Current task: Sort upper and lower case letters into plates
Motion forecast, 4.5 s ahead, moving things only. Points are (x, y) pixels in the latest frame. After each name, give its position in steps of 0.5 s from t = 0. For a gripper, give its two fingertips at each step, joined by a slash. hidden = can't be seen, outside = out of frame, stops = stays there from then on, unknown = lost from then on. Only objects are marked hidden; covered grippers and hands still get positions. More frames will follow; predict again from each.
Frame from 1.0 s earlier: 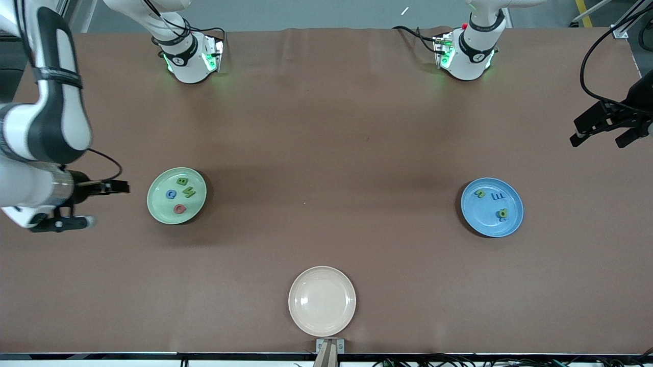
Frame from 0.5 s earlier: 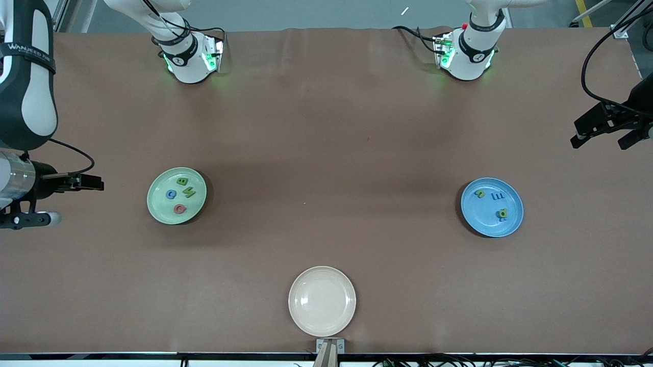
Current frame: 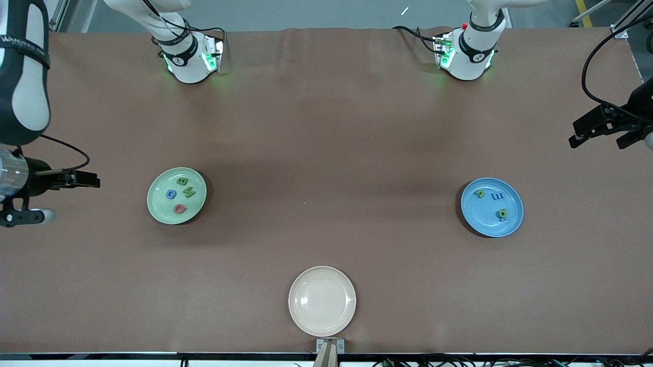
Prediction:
robot's left gripper: (572, 145)/(616, 146) (570, 147)/(614, 148) (569, 144)/(612, 145) (570, 144)/(613, 145) (570, 144)/(613, 145) (564, 137)/(606, 137) (563, 128)/(605, 129) stops
robot's right gripper: (63, 187)/(100, 185) (55, 185)/(93, 183) (64, 188)/(100, 186) (53, 173)/(90, 172) (52, 146)/(89, 145) (44, 131)/(82, 129) (43, 129)/(82, 127) (37, 128)/(77, 126) (30, 128)/(71, 126) (30, 128)/(71, 126)

